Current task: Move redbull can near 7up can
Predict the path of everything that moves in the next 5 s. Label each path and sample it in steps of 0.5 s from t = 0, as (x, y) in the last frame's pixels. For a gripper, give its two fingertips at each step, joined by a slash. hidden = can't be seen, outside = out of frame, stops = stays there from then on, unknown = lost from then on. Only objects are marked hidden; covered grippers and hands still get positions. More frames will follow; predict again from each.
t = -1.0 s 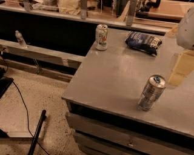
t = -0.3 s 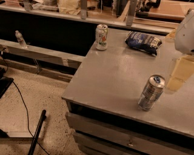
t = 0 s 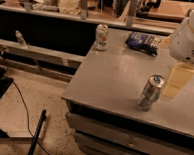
silver and blue Red Bull can: (152, 93) (152, 93) (152, 93) (152, 92) (154, 84) (155, 69) (151, 45) (139, 29) (138, 27) (137, 30) (136, 32)
robot gripper: (165, 98)/(160, 45) (159, 106)/(151, 57) (152, 105)/(147, 67) (148, 96)/(147, 75) (150, 88)/(149, 69) (151, 73)/(150, 54) (148, 49)/(148, 32) (136, 31)/(136, 14) (135, 28)/(135, 12) (133, 31)/(133, 17) (132, 34)/(133, 21)

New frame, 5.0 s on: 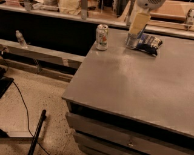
silver and blue Red Bull can: (136, 32) (131, 34) (125, 38) (121, 40) (117, 42) (119, 45) (128, 59) (124, 59) (124, 60) (127, 59) (125, 59)
robot gripper: (132, 34)/(133, 21) (127, 36)/(128, 23) (121, 40)/(122, 27) (116, 42)/(118, 29) (113, 44)/(114, 31) (112, 44)/(114, 31) (112, 49)/(115, 29) (115, 49)/(118, 28) (122, 48)/(126, 27) (129, 51)/(134, 29) (133, 54)/(139, 32)

